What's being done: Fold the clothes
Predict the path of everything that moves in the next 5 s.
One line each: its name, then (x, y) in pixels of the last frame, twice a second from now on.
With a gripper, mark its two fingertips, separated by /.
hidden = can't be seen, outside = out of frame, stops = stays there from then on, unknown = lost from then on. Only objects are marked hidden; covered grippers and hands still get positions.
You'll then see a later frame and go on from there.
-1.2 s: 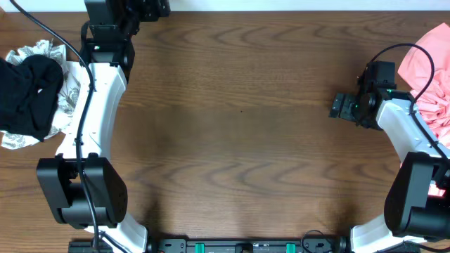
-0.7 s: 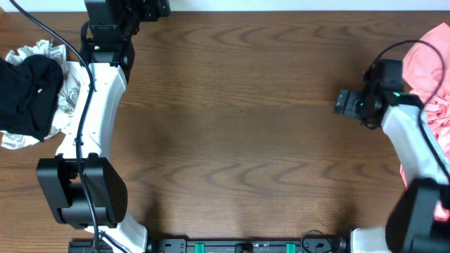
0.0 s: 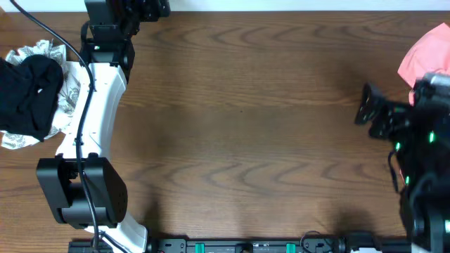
robot's left gripper: outside outside outside outside outside outside outside (134, 17)/(169, 16) (141, 80)/(176, 81) (147, 141)/(179, 141) (148, 150)/(179, 152)
robot's right gripper: (367, 83)/(413, 91) (348, 118)/(393, 119) (334, 134)/(373, 134) (329, 137)/(368, 135) (322, 143)/(361, 139) stops

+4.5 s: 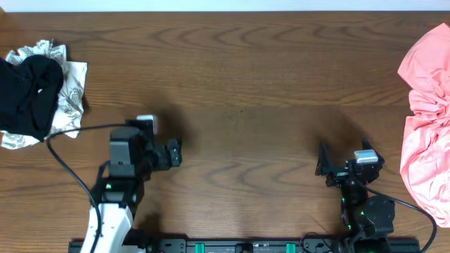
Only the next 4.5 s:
robot's left gripper: (147, 141)/(179, 141) (148, 150)/(179, 152) (146, 147)/(178, 151) (143, 149)/(176, 155) (132, 142)/(169, 148) (129, 141)/(167, 147) (128, 141)/(166, 146) (123, 142)/(162, 145) stops

